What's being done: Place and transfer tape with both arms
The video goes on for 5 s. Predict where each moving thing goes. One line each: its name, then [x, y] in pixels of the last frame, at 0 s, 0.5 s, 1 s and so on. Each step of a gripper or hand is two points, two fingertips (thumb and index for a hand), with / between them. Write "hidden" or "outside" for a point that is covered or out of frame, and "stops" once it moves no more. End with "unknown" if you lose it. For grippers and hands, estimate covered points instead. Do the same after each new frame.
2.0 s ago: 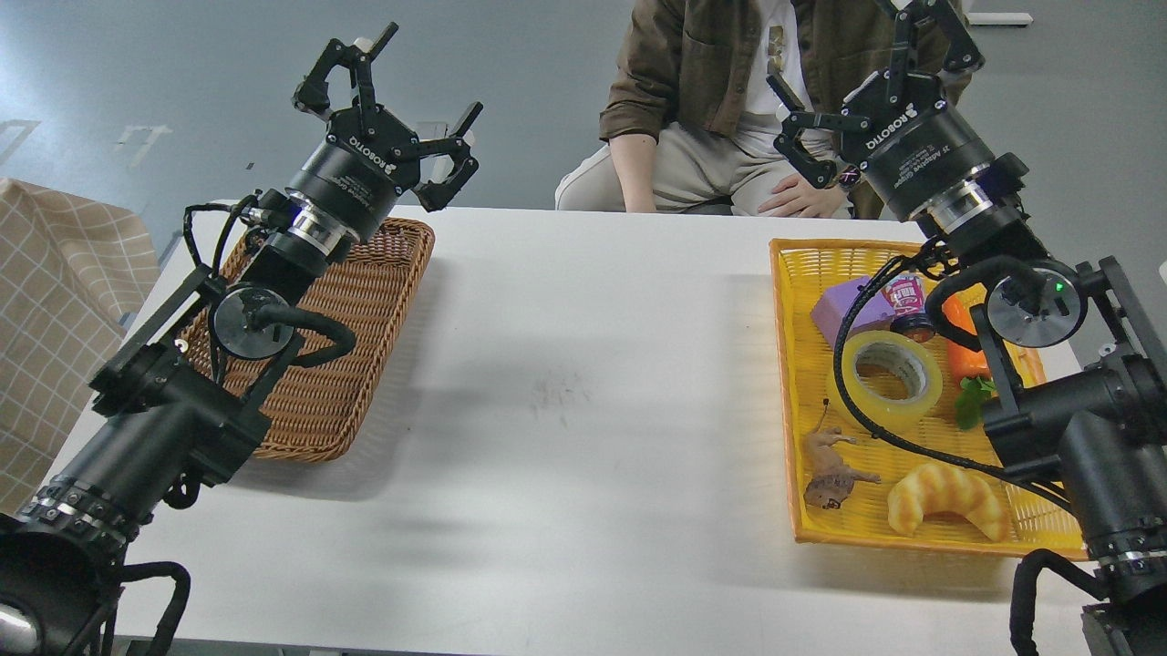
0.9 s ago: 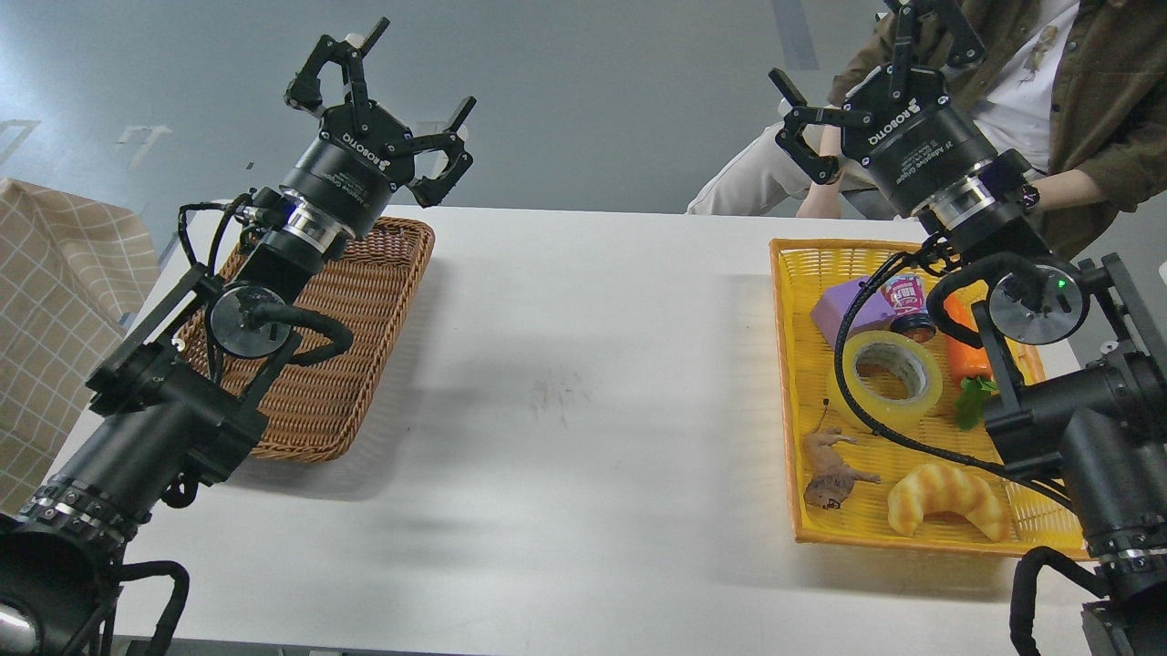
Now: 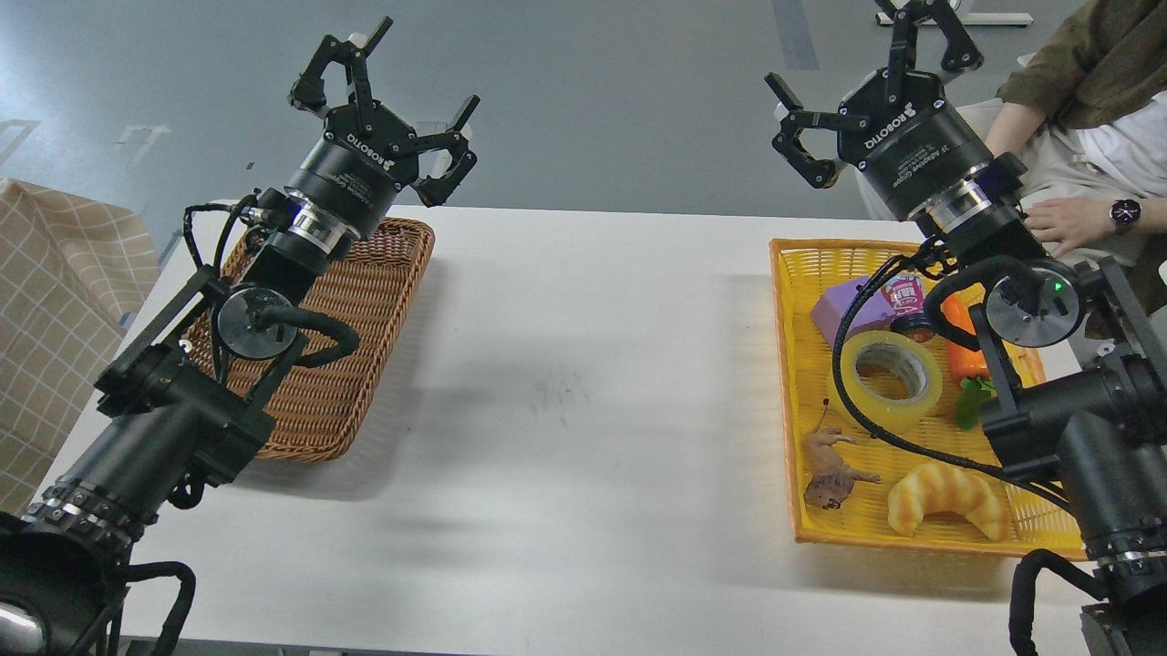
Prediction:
human hand on the left: outside [1025, 226]/[1008, 237] outside outside outside [1038, 225]/[1037, 244] stops
human hand on the right: [1032, 206]/[1021, 224] [1061, 224]/[1048, 239] outside outside outside outside outside outside outside outside outside
robot's left gripper: [386, 26]/[466, 95] [376, 20]/[459, 89] [374, 17]/[457, 86] [371, 14]/[455, 83] stops
robot's right gripper: outside/[776, 71] outside/[777, 71] outside/[797, 80] [836, 116]/[824, 201] [880, 205]/[929, 247] [908, 277]/[980, 289] [925, 326]/[994, 330] [920, 352]/[979, 358] [913, 369]/[959, 374] [913, 373]/[934, 375] [923, 378]/[923, 378]

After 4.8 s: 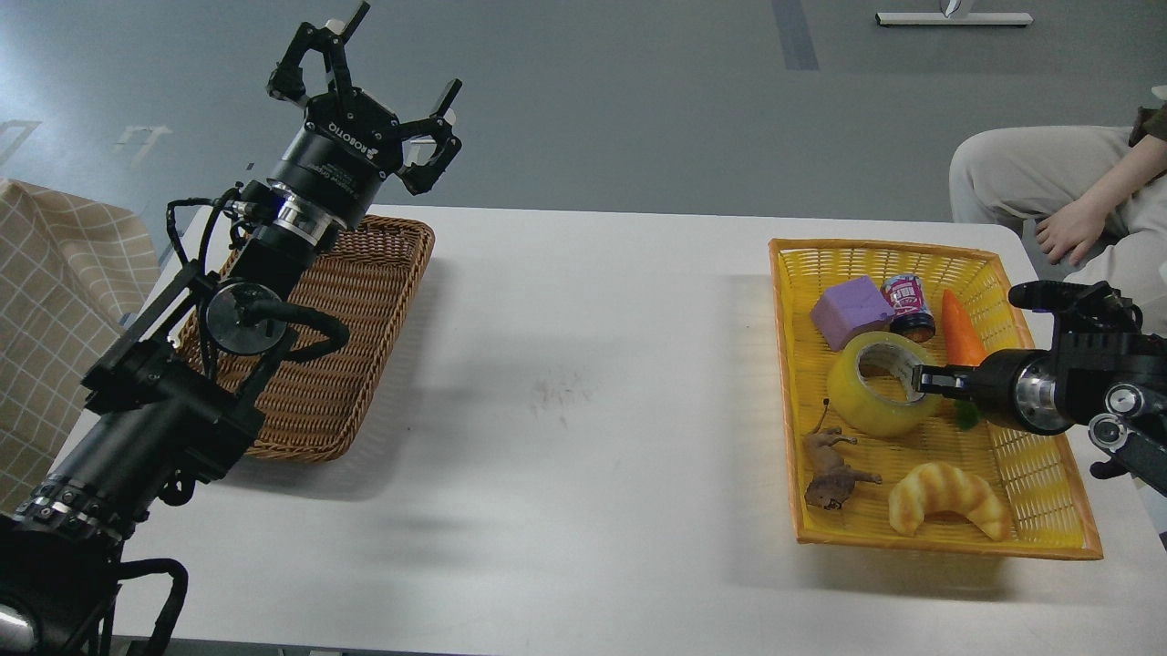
yellow tape roll: [884, 384] [895, 357] [866, 279] [750, 305] [633, 331] [586, 370] [584, 379] stops
robot's right gripper: [924, 380]/[924, 380] [938, 345]/[938, 345] [912, 267]/[912, 267] [769, 259]/[769, 259] [656, 309]/[656, 309] [604, 355]/[604, 355] [612, 356]/[629, 350] [576, 357]/[640, 341] [613, 250]/[681, 241] [703, 35]/[723, 110] outside/[795, 43]

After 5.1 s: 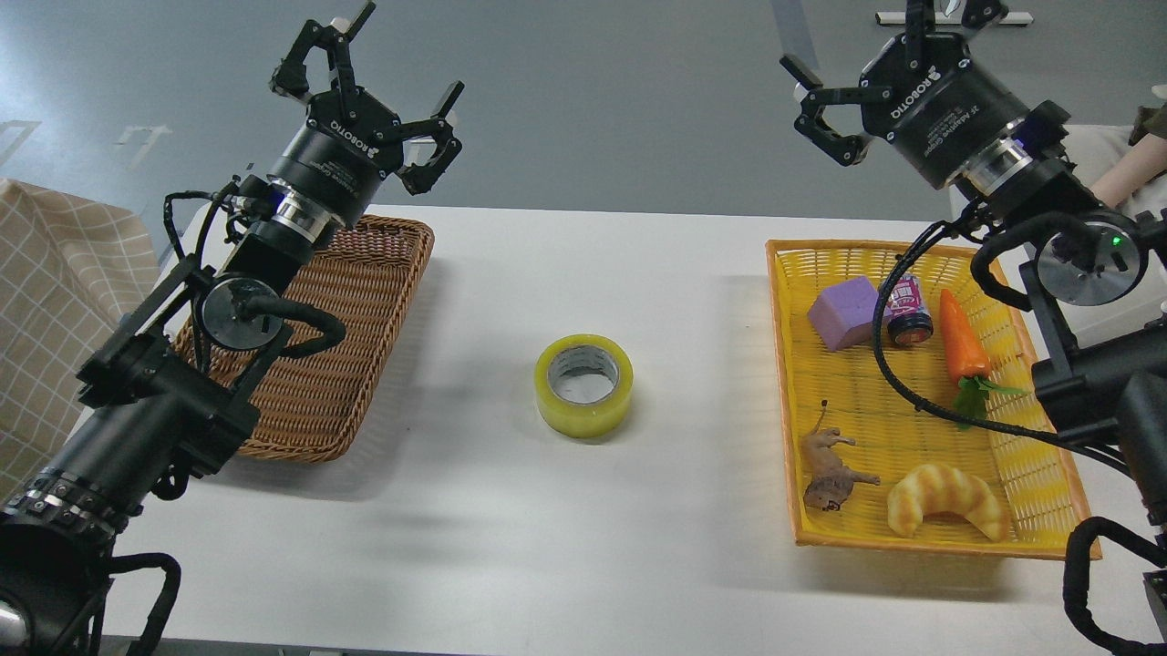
yellow tape roll: [585, 384] [585, 384] [585, 384] [585, 384] [585, 384] [585, 384] [585, 384] [585, 384] [585, 384] [608, 318] [542, 233]
robot's left gripper: [368, 10]/[450, 81] [385, 20]/[449, 101] [477, 47]/[478, 114] [558, 168]/[507, 169] [566, 261]/[507, 223] [565, 307]/[507, 268] [584, 339]/[526, 306] [589, 360]/[535, 329] [560, 357]/[560, 357] [585, 307]/[585, 307] [511, 189]/[511, 189]
robot's right gripper: outside/[790, 52] outside/[787, 91] [931, 18]/[854, 108] [967, 26]/[887, 115] [973, 75]/[896, 156] [974, 116]/[899, 190] [971, 127]/[897, 200] stops

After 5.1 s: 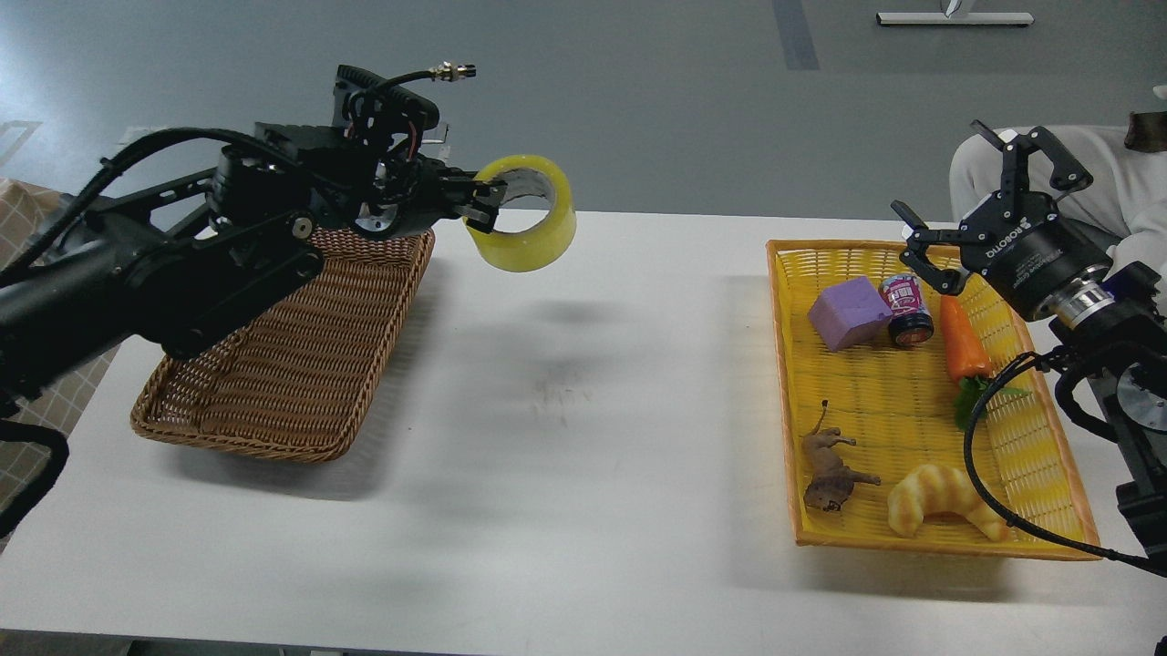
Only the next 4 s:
yellow tape roll: [520, 213] [407, 270] [300, 325] [294, 349] [294, 350] stops
human hand on the left: outside outside outside outside outside outside [1083, 168]/[1078, 200] [1073, 216]/[1074, 239] [1060, 243]/[1065, 262]
robot's left gripper: [472, 181]/[472, 181] [327, 210]/[327, 210] [273, 307]/[273, 307] [266, 330]/[266, 330] [280, 334]/[249, 325] [304, 302]/[248, 299] [308, 15]/[319, 94] outside/[437, 56] [420, 64]/[467, 144]
robot's right gripper: [976, 127]/[902, 199] [978, 126]/[903, 198] [973, 126]/[898, 198] [973, 127]/[898, 199] [973, 128]/[898, 200] [976, 132]/[901, 203] [979, 120]/[903, 192] [979, 104]/[900, 176] [926, 95]/[848, 162]

